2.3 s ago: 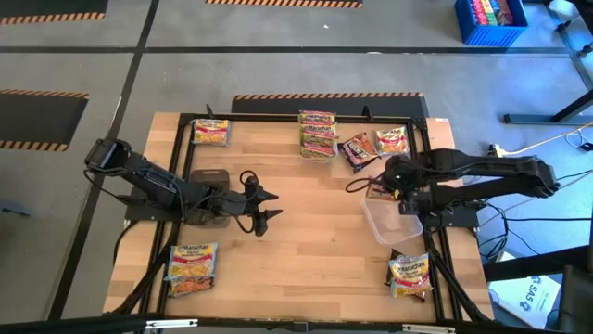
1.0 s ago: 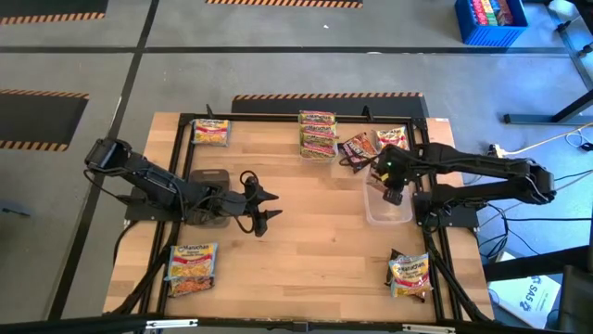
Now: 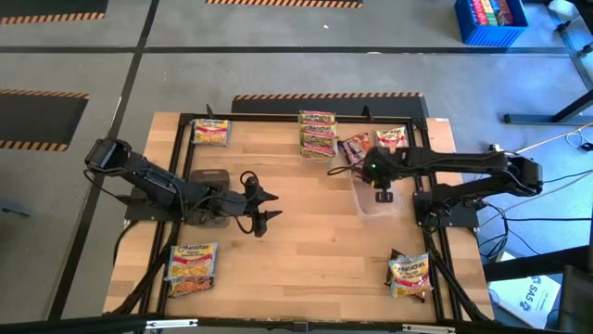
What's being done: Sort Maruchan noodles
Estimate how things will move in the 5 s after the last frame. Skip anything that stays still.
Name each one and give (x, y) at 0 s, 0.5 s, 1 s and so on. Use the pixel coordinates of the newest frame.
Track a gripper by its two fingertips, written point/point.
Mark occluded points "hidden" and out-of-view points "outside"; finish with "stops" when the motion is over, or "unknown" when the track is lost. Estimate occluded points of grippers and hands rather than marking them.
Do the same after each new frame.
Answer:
clear plastic container: (377, 189) (376, 187) (376, 187) (376, 187) (376, 187) (376, 187) (383, 192) (389, 197) (395, 201) stops
dark hot noodle packet: (373, 172) (372, 171) (372, 171) (372, 171) (372, 171) (372, 171) (378, 176) (384, 182) (389, 186) stops
dark hot noodle packet: (358, 151) (357, 151) (357, 151) (357, 151) (357, 151) (357, 151) (357, 151) (357, 151) (357, 151) (358, 154) (356, 163)
robot's right gripper: (371, 181)/(371, 176) (372, 175)/(373, 161) (372, 172)/(374, 157) (355, 167)/(360, 153) (342, 165)/(347, 153) (347, 152)/(354, 141) (366, 156)/(375, 148) (373, 167)/(381, 159) (375, 164)/(384, 156) (359, 144)/(369, 136) (359, 160)/(367, 151)

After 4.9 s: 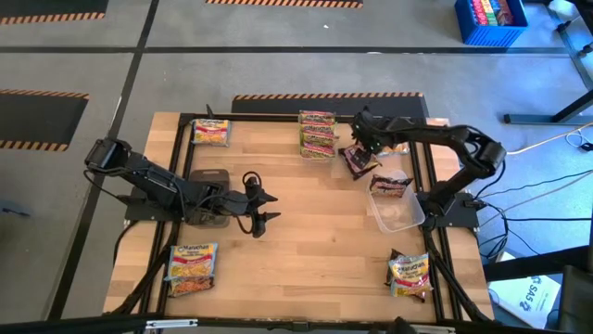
dark hot noodle packet: (359, 160) (347, 178) (334, 196) (315, 208) (316, 207) (315, 209) (313, 211) (311, 212) (309, 212) (310, 212) (314, 214)
robot's left gripper: (278, 201)/(281, 213) (278, 201)/(281, 213) (278, 201)/(281, 213) (285, 208)/(289, 220) (299, 216)/(303, 228) (290, 190)/(297, 200) (296, 211)/(299, 224) (290, 208)/(294, 220) (287, 190)/(292, 202) (300, 214)/(303, 227) (300, 219)/(303, 232)
robot's right gripper: (360, 156)/(369, 147) (350, 177)/(356, 167) (332, 196)/(338, 185) (317, 199)/(321, 186) (333, 191)/(339, 179) (324, 228)/(325, 214) (326, 194)/(330, 180) (330, 209)/(333, 196) (325, 218)/(327, 204) (314, 196)/(317, 186) (312, 203)/(316, 194)

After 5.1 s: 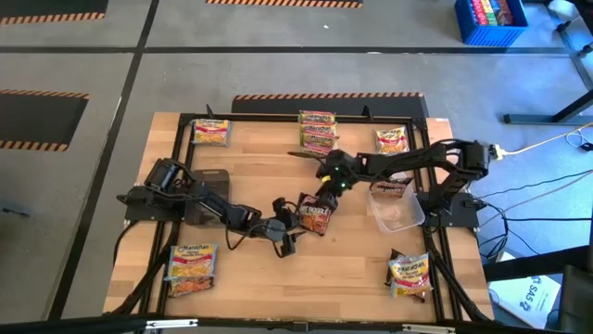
clear plastic container: (395, 201) (395, 201) (395, 201) (395, 201) (395, 201) (395, 201) (395, 201) (396, 195) (393, 188) stops
dark hot noodle packet: (389, 186) (389, 186) (389, 186) (389, 186) (389, 186) (389, 186) (389, 186) (393, 177) (392, 167) stops
dark hot noodle packet: (314, 214) (314, 214) (317, 216) (317, 215) (332, 207) (378, 188) (391, 189) (394, 186) (393, 181) stops
robot's right gripper: (312, 205)/(316, 197) (312, 213)/(318, 204) (313, 219)/(316, 213) (313, 217)/(315, 214) (335, 208)/(336, 204) (384, 191)/(384, 186) (403, 189)/(403, 183) (399, 187)/(399, 182) (392, 182)/(392, 177) (393, 184)/(394, 170) (373, 190)/(376, 176)

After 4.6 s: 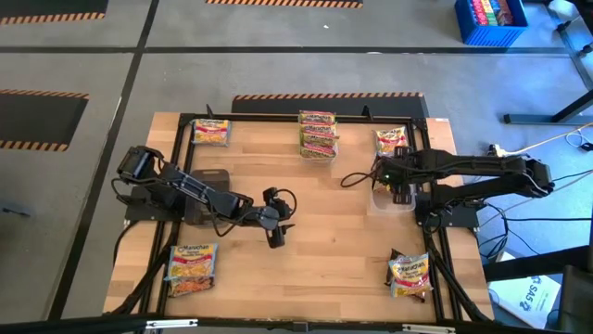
yellow Maruchan packet: (192, 261) (192, 261) (192, 261) (192, 261) (192, 261) (193, 260) (206, 251) (221, 249) (223, 247) (248, 247) (256, 247)
dark hot noodle packet: (191, 276) (191, 276) (191, 276) (191, 276) (191, 276) (191, 276) (200, 267) (212, 261) stops
robot's left gripper: (292, 211)/(295, 225) (293, 212)/(295, 225) (284, 222)/(286, 235) (225, 261)/(229, 272) (193, 269)/(200, 279) (189, 269)/(196, 281) (200, 258)/(205, 271) (228, 251)/(232, 264) (189, 253)/(194, 266) (236, 245)/(238, 260) (257, 242)/(259, 255)
robot's right gripper: (393, 183)/(394, 168) (361, 201)/(362, 187) (340, 223)/(339, 208) (318, 221)/(316, 205) (312, 219)/(311, 204) (308, 217)/(307, 202) (308, 217)/(307, 201) (305, 218)/(305, 202) (298, 230)/(296, 215) stops

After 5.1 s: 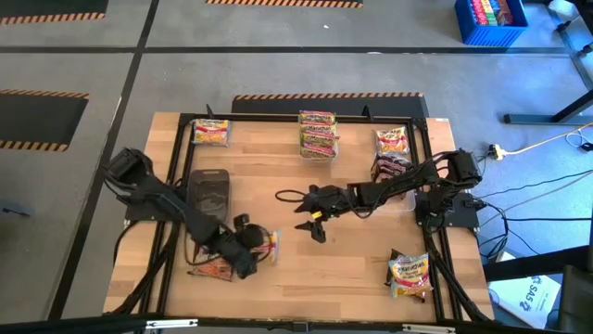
yellow Maruchan packet: (256, 247) (278, 248) (280, 247) (288, 246) (291, 247) (292, 242) (291, 235) (287, 223) (282, 217) stops
robot's left gripper: (261, 240)/(264, 253) (292, 236)/(292, 250) (274, 249)/(275, 263) (276, 250)/(278, 264) (278, 247)/(280, 260) (283, 241)/(285, 255) (277, 242)/(278, 256) (274, 222)/(277, 236) (281, 205)/(286, 223) (285, 211)/(288, 227) (283, 218)/(284, 226)
robot's right gripper: (295, 227)/(295, 213) (302, 230)/(302, 217) (288, 234)/(291, 221) (287, 242)/(291, 231) (291, 251)/(294, 241) (288, 250)/(290, 241) (290, 246)/(291, 241) (295, 228)/(295, 221) (292, 225)/(291, 218) (289, 225)/(288, 217) (301, 228)/(299, 213)

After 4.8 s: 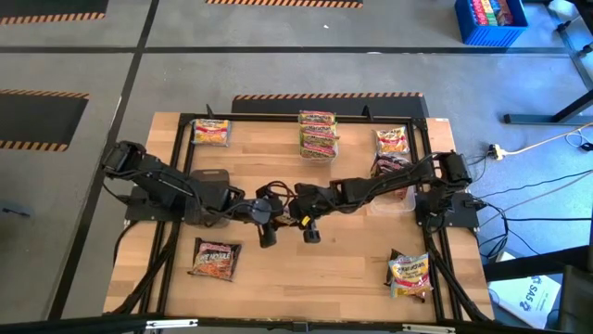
yellow Maruchan packet: (282, 217) (283, 225) (287, 216) (292, 208) (289, 205) (292, 201) (293, 202) (293, 202) (287, 201) (241, 193) (214, 186)
robot's left gripper: (286, 215)/(287, 224) (275, 222)/(275, 231) (280, 215)/(281, 223) (290, 207)/(291, 216) (285, 202)/(286, 216) (276, 189)/(277, 205) (294, 193)/(294, 208) (293, 198)/(294, 212) (292, 200)/(292, 208) (248, 187)/(249, 195) (207, 180)/(209, 187)
robot's right gripper: (289, 226)/(287, 217) (319, 230)/(316, 211) (304, 227)/(301, 209) (290, 222)/(288, 203) (288, 215)/(287, 208) (290, 211)/(290, 204) (291, 211)/(290, 203) (291, 210)/(291, 203) (291, 213)/(291, 202) (300, 216)/(299, 197) (297, 217)/(296, 198)

